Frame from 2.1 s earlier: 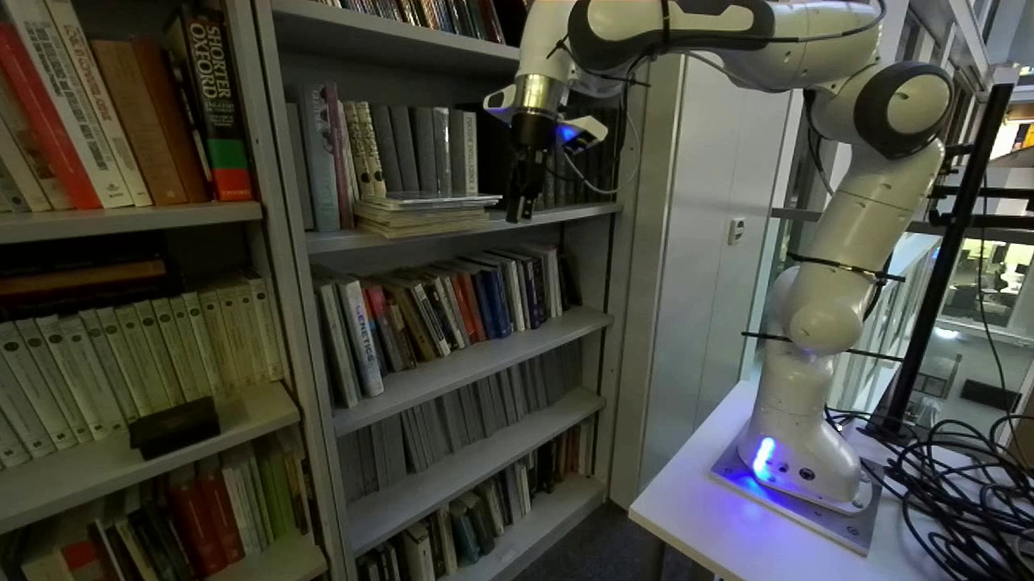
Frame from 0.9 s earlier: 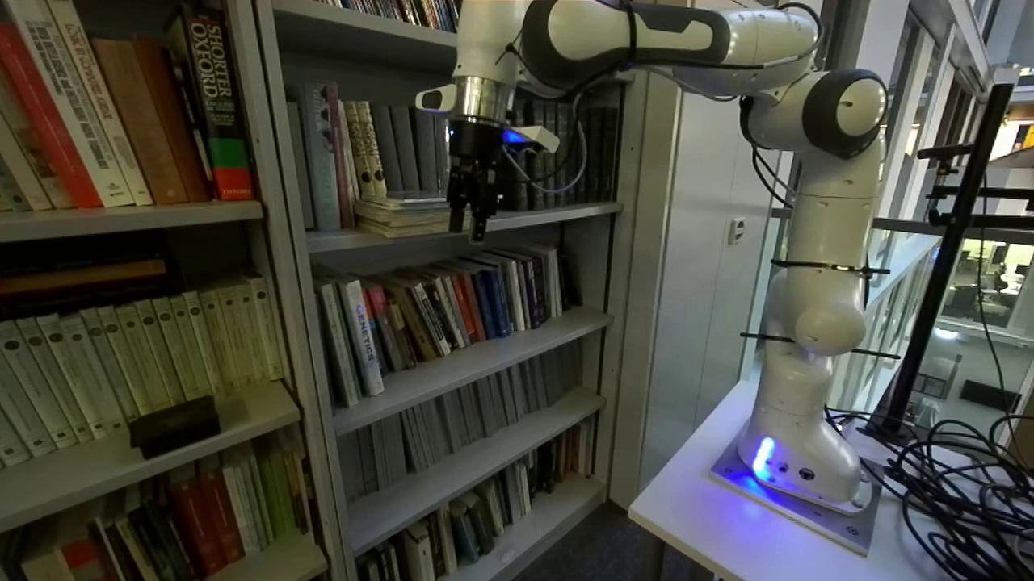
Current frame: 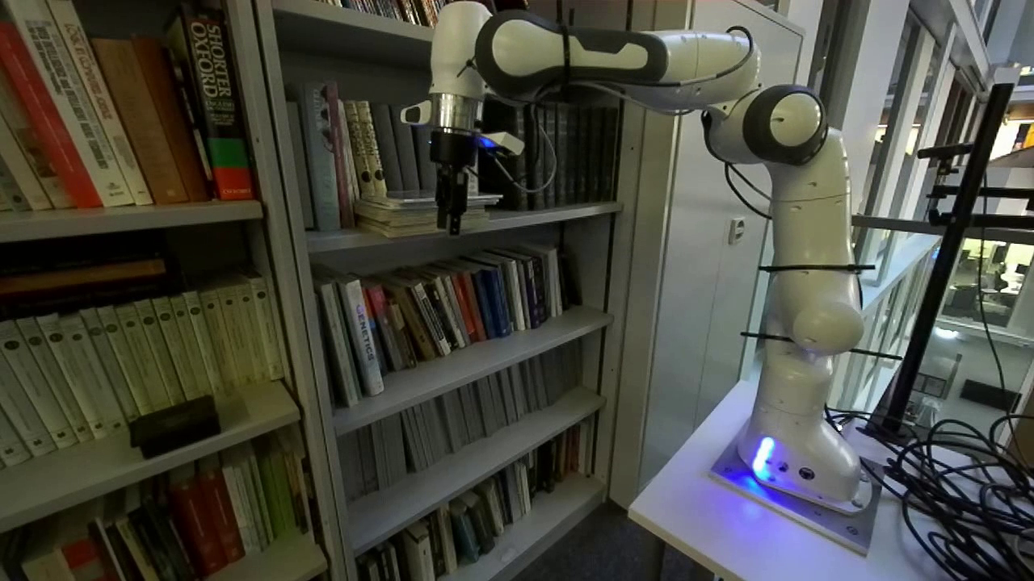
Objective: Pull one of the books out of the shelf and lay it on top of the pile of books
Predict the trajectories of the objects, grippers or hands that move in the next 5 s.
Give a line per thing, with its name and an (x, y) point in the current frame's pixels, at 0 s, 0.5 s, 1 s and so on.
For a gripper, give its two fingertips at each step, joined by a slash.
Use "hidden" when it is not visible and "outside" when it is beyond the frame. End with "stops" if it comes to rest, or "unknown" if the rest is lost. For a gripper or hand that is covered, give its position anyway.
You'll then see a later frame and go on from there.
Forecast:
gripper: (443, 228)/(452, 238) (440, 226)/(448, 234) (437, 232)/(442, 237) (437, 234)/(438, 236) (439, 231)/(439, 231) (436, 221)/(436, 221) (427, 210)/(427, 211) (424, 209)/(424, 210) (424, 214)/(425, 215) (433, 213)/(433, 214) (456, 193)/(456, 193)

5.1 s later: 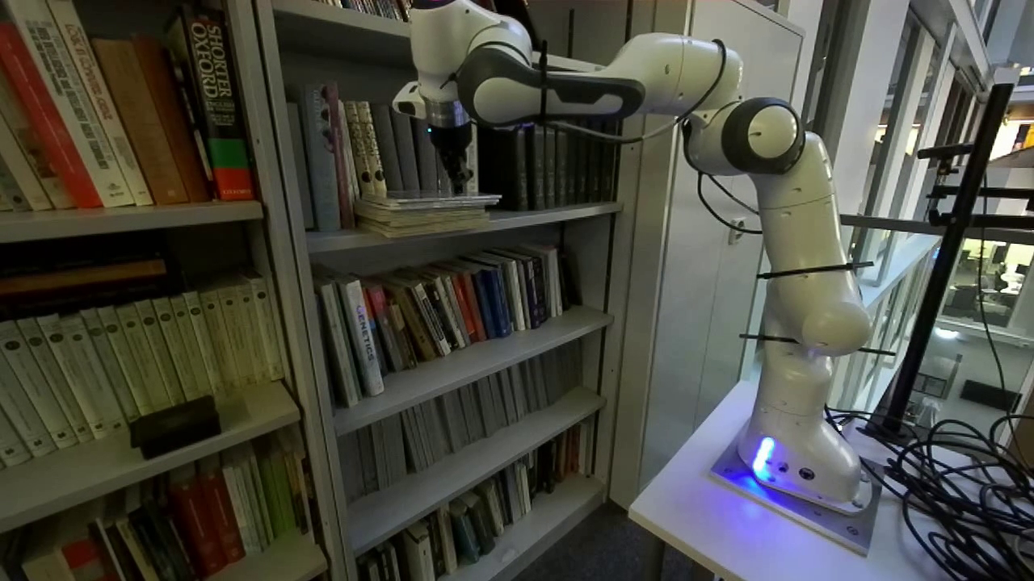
gripper: (458, 191)/(458, 192) (465, 189)/(466, 189) (486, 193)/(486, 193) (471, 200)/(471, 200) (464, 202)/(464, 203) (462, 191)/(462, 192) (460, 213)/(460, 213) (460, 233)/(460, 233) (482, 222)/(482, 222) (480, 227)/(483, 226) (483, 211)/(482, 207)

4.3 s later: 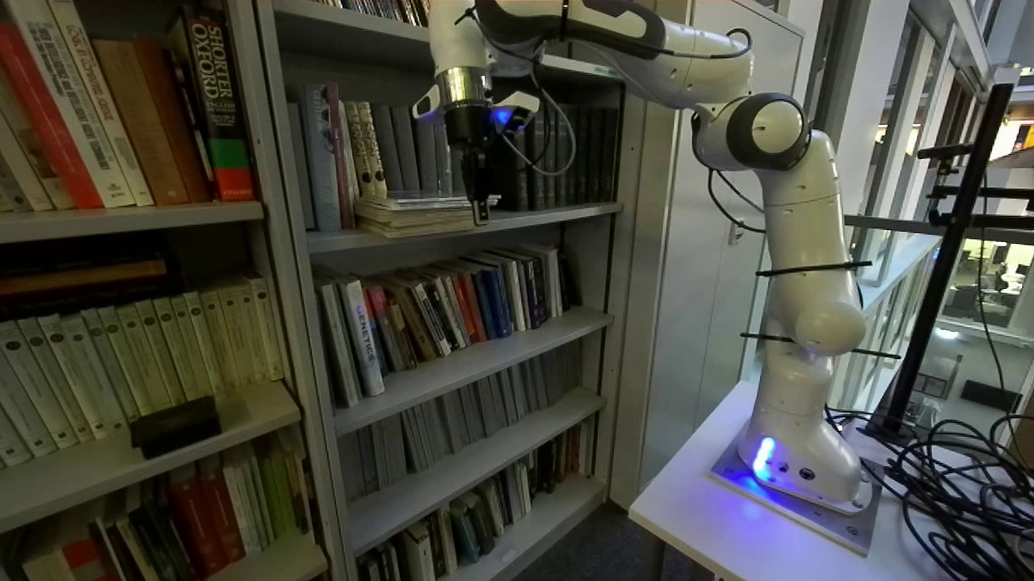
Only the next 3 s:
gripper: (481, 226)/(483, 225) (476, 220)/(478, 217) (520, 208)/(512, 202) (551, 229)/(543, 222) (552, 229)/(545, 222) (572, 241)/(565, 237) (592, 249)/(584, 245)

